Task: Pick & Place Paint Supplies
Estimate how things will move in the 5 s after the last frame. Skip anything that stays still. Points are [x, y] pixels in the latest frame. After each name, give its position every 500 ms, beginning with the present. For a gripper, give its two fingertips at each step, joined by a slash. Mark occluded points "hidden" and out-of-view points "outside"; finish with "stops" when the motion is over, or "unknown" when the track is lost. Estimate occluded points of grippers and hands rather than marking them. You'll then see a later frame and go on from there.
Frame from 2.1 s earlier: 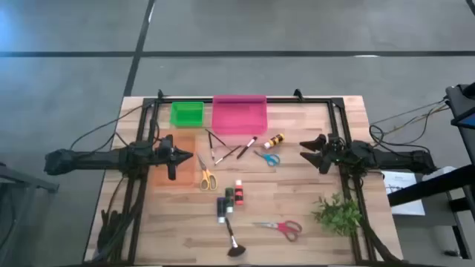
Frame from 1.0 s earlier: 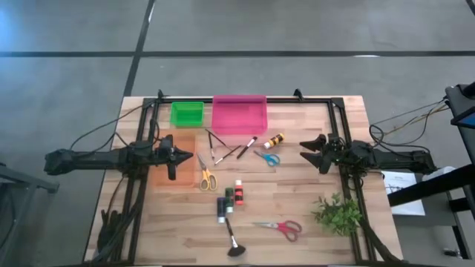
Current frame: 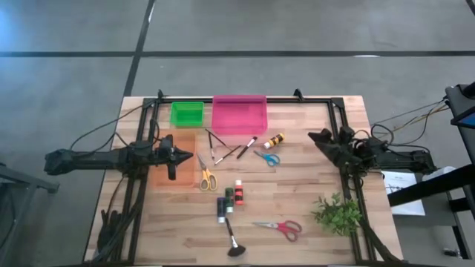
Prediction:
robot's left gripper: [193, 155]/[193, 156] [193, 156]/[194, 156] [194, 155]/[194, 155] [193, 152]/[193, 152] [191, 144]/[191, 144] [164, 106]/[167, 114] [170, 98]/[176, 110] [177, 100]/[183, 112] [178, 99]/[183, 111] stops
robot's right gripper: [314, 142]/[307, 134] [311, 134]/[307, 130] [308, 138]/[303, 134] [308, 138]/[303, 134] [309, 137]/[303, 134] [298, 146]/[300, 138] [287, 170]/[287, 154] [279, 157]/[273, 143] [282, 150]/[277, 136] [282, 149]/[278, 136] [279, 153]/[277, 140]

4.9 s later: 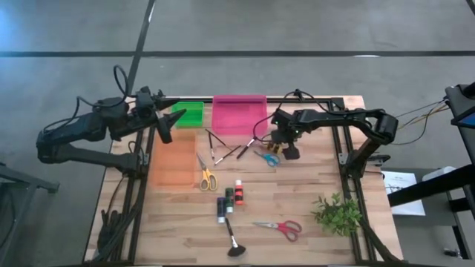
yellow paint bottle: [272, 146] [266, 147] [275, 145] [275, 144] [271, 148] [261, 142] [252, 141] [243, 139] stops
robot's left gripper: [181, 99]/[187, 110] [181, 100]/[187, 110] [182, 101]/[187, 112] [183, 102]/[188, 113] [184, 104]/[189, 115] [219, 118]/[221, 132] [237, 127]/[235, 142] [237, 129]/[235, 144] [238, 130]/[236, 145] stops
robot's right gripper: [281, 153]/[279, 140] [274, 159]/[275, 147] [269, 151]/[273, 140] [271, 149]/[273, 141] [272, 155]/[273, 151] [262, 150]/[262, 145] [250, 148]/[249, 143] [246, 147]/[245, 141] stops

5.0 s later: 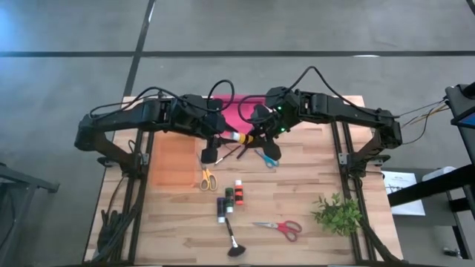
yellow paint bottle: [242, 138] [242, 139] [241, 139] [235, 146] [194, 144] hidden hidden hidden hidden [177, 105] [177, 106]
robot's left gripper: [237, 133]/[237, 141] [237, 134]/[236, 141] [237, 134]/[236, 142] [226, 140]/[225, 147] [183, 142]/[183, 148] [172, 124]/[174, 129] [179, 105]/[181, 110] [177, 96]/[180, 100] [173, 93]/[176, 96] [172, 101]/[175, 104] [172, 102]/[175, 105]
robot's right gripper: [245, 146]/[245, 140] [245, 146]/[244, 140] [245, 149]/[242, 135] [248, 150]/[247, 135] [257, 153]/[256, 138] stops

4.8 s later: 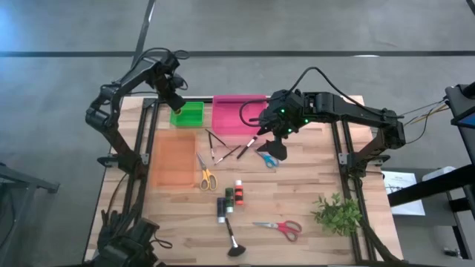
robot's left gripper: [171, 102]/[174, 105] [172, 101]/[176, 104] [173, 101]/[177, 104] [175, 104]/[178, 107] [175, 104]/[179, 107] [174, 100]/[180, 108] [182, 85]/[188, 95] [186, 84]/[191, 97] [187, 70]/[193, 85] stops
robot's right gripper: [257, 150]/[258, 136] [257, 150]/[258, 135] [257, 149]/[257, 134] [257, 149]/[257, 134] [257, 148]/[257, 133] [257, 148]/[257, 133] [257, 148]/[258, 134] [260, 159]/[263, 146] [248, 183]/[260, 177] [233, 197]/[247, 192] [236, 199]/[249, 193]

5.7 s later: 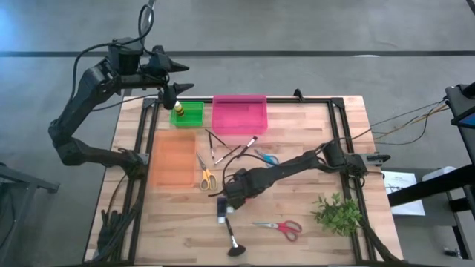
red paint bottle: [241, 193] hidden hidden [248, 153] [247, 148] [246, 147] [246, 147] [245, 147] [244, 148] [213, 129] hidden
robot's left gripper: [189, 69]/[193, 85] [189, 69]/[193, 85] [199, 89]/[198, 108] [223, 120]/[217, 140] [242, 134]/[236, 152] [244, 135]/[238, 153] [243, 141]/[240, 149] [243, 141]/[240, 149] [240, 142]/[238, 149] [211, 126]/[210, 132] [188, 99]/[191, 104]
robot's right gripper: [242, 197]/[253, 189] [246, 194]/[250, 191] [243, 180]/[246, 175] [253, 163]/[256, 156] [251, 158]/[253, 151] [250, 157]/[252, 150] [250, 157]/[251, 150] [249, 157]/[250, 150] [247, 160]/[250, 145] [255, 161]/[260, 145] [255, 160]/[261, 144]

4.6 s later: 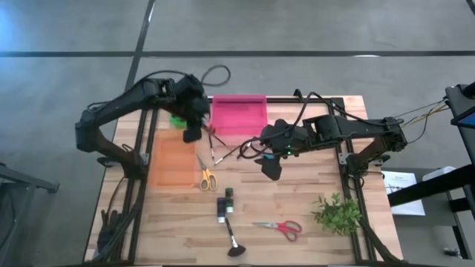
red paint bottle: [207, 125] hidden hidden [177, 113] stops
robot's left gripper: [205, 120]/[205, 126] [185, 99]/[188, 104] [178, 108]/[183, 110] [173, 108]/[178, 110] [173, 109]/[178, 110] [173, 113]/[178, 114] [174, 112]/[179, 113] [174, 113]/[179, 114] [174, 112]/[179, 113] [172, 112]/[181, 114] [167, 104]/[177, 107]

